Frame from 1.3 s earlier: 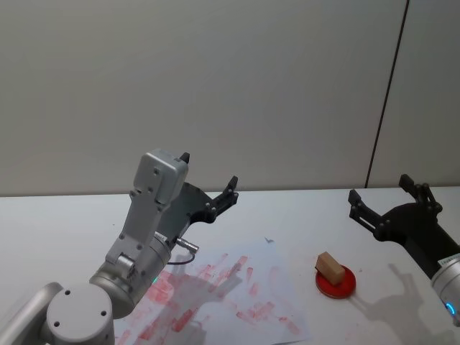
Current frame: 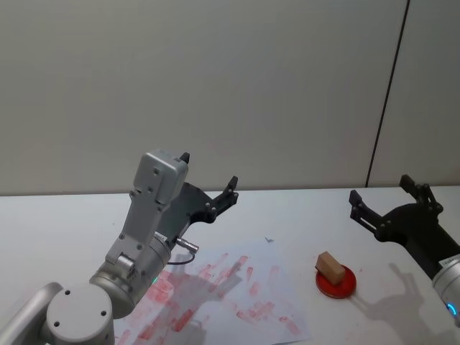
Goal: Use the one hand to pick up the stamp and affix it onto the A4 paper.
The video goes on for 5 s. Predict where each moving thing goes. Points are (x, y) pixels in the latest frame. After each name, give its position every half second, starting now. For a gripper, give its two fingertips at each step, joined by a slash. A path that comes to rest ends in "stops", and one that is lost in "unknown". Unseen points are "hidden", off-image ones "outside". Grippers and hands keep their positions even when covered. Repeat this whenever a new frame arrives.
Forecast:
wooden stamp block: (331, 269) (331, 269) (331, 269) (331, 269) (331, 269) (331, 269) (331, 269) (329, 267) (320, 264) (286, 264) (252, 263)
robot's right gripper: (356, 197)/(403, 182) (371, 216)/(418, 200) (362, 244)/(406, 226) (339, 259)/(380, 238) (321, 266)/(359, 245) (311, 277)/(348, 255) (314, 276)/(339, 261) (322, 273)/(331, 268) (316, 260)/(325, 255) (278, 232)/(287, 227) (235, 248)/(243, 242)

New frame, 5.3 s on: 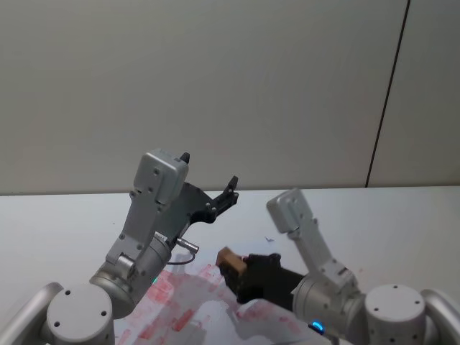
wooden stamp block: (231, 263) (230, 288) (232, 299) (238, 291) (259, 254) (308, 240) (324, 245) (333, 256) (338, 267) (334, 276) (333, 278)
robot's right gripper: (224, 271)/(232, 264) (222, 296)/(230, 290) (227, 307)/(234, 300) (230, 300)/(238, 293) (253, 250)/(261, 245) (306, 240)/(315, 235) (324, 251)/(333, 246) (331, 264)/(339, 259) (333, 269)/(343, 263) (324, 275)/(352, 259) (321, 278)/(358, 258)

